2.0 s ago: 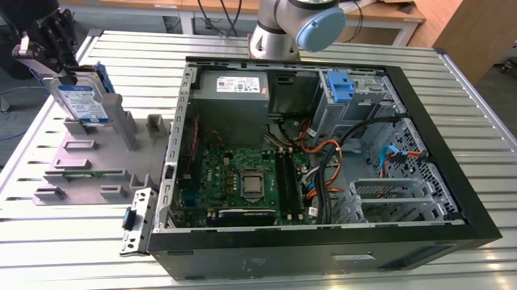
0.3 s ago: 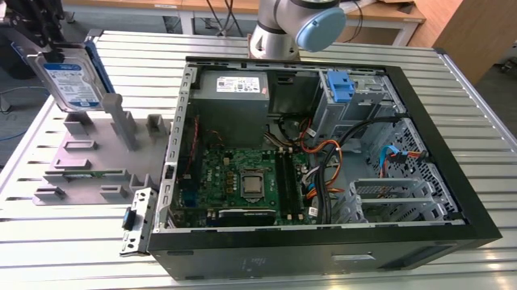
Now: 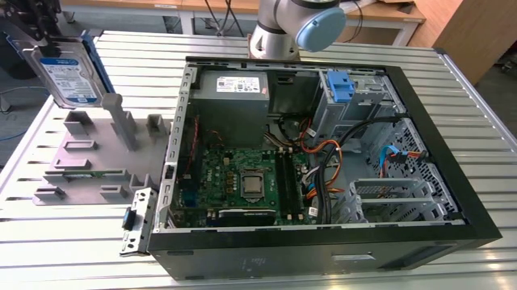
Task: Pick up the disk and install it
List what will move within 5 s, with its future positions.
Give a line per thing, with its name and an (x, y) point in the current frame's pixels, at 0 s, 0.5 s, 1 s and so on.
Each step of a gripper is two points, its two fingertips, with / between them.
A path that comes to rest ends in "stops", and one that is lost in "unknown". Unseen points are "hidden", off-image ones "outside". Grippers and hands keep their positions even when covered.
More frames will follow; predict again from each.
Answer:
hard disk in blue caddy: (68, 72) (65, 68) (65, 67) (63, 64) (61, 58) (57, 52) (53, 43) (47, 33) (42, 22) (38, 12) (34, 5)
gripper: (58, 50)/(52, 59) (55, 46)/(49, 55) (55, 45)/(49, 54) (53, 41)/(46, 50) (48, 34)/(42, 43) (44, 27)/(37, 36) (39, 17)/(31, 26) (32, 5)/(24, 14) outside outside outside

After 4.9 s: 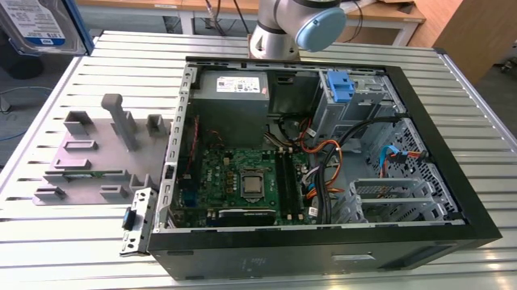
hard disk in blue caddy: (34, 5) (34, 3) (39, 3) (47, 3) (58, 4) (70, 4) (83, 5) (98, 5) (113, 5) (125, 6) (137, 7)

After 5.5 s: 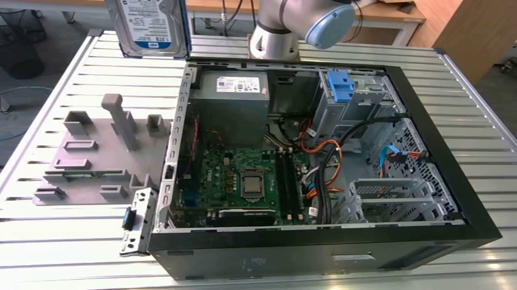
hard disk in blue caddy: (148, 7) (147, 9) (148, 11) (152, 14) (162, 15) (174, 16) (183, 17) (194, 18) (207, 19) (221, 20) (237, 21)

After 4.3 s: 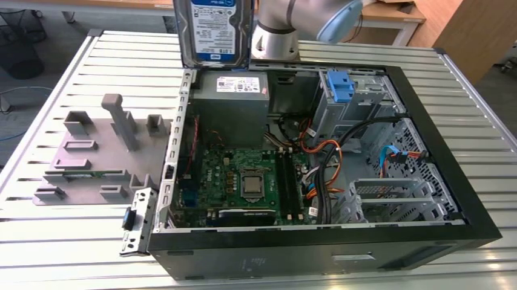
hard disk in blue caddy: (215, 19) (231, 20) (246, 21) (257, 22) (268, 23) (278, 23) (285, 24) (295, 25) (299, 26) (301, 27) (302, 29)
gripper: outside outside outside outside outside outside outside outside outside stops

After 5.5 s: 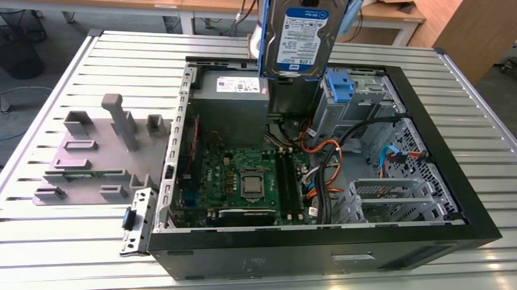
hard disk in blue caddy: (303, 31) (303, 33) (304, 37) (305, 41) (307, 46) (309, 50) (311, 55) (312, 62) (314, 69) (317, 79) (320, 88)
gripper: outside/(305, 4) outside/(306, 6) (304, 0)/(307, 10) (305, 4)/(308, 13) (306, 8)/(309, 18) (308, 12)/(311, 23) (309, 18)/(313, 29) (311, 24)/(315, 35) (314, 31)/(318, 43) (316, 38)/(320, 51) (319, 47)/(323, 61)

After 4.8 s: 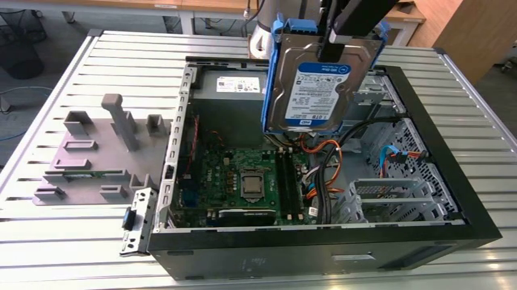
hard disk in blue caddy: (318, 85) (321, 92) (324, 99) (326, 100) (328, 104) (329, 109) (332, 111) (335, 114) (338, 117) (345, 120) (355, 122)
gripper: (318, 43)/(322, 57) (321, 52)/(325, 67) (323, 59)/(328, 75) (324, 59)/(329, 75) (327, 62)/(332, 78) (327, 68)/(333, 84) (328, 71)/(334, 87) (331, 74)/(337, 91) (338, 77)/(344, 94) (346, 79)/(352, 96) (357, 81)/(363, 99)

